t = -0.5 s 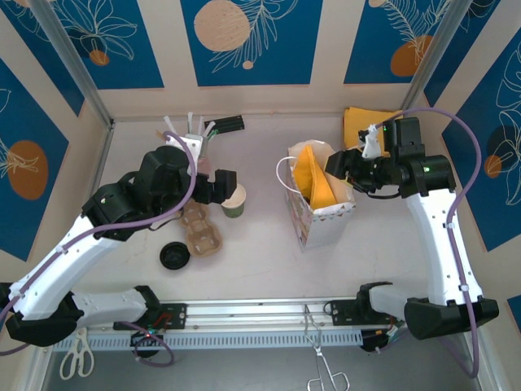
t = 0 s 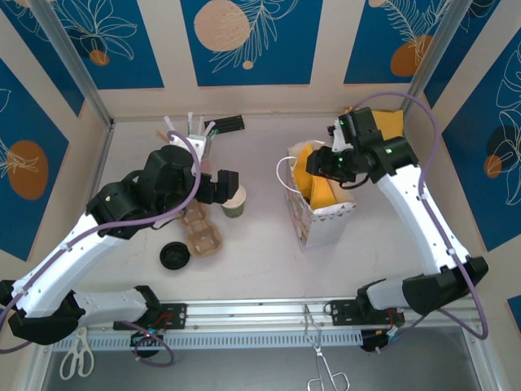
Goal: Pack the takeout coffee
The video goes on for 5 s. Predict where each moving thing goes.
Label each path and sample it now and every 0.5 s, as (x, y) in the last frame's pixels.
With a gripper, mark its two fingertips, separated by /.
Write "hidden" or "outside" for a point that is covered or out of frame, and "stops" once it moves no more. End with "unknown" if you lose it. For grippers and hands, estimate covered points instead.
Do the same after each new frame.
robot's left gripper: (198, 168)/(232, 174) (197, 168)/(231, 175) (196, 168)/(231, 174) (196, 169)/(231, 175) (196, 169)/(231, 175) (188, 166)/(223, 171) (159, 179)/(194, 179) (137, 211)/(169, 208) (137, 203)/(167, 201) (146, 188)/(175, 187) (153, 186)/(181, 187)
robot's right gripper: (311, 168)/(323, 171) (311, 164)/(318, 164) (320, 168)/(320, 168) (325, 179)/(331, 179) (320, 160)/(332, 159) (370, 142)/(393, 149) (385, 171)/(415, 189) (365, 195)/(392, 209) (342, 182)/(369, 188) (336, 187)/(362, 189) (333, 182)/(360, 184)

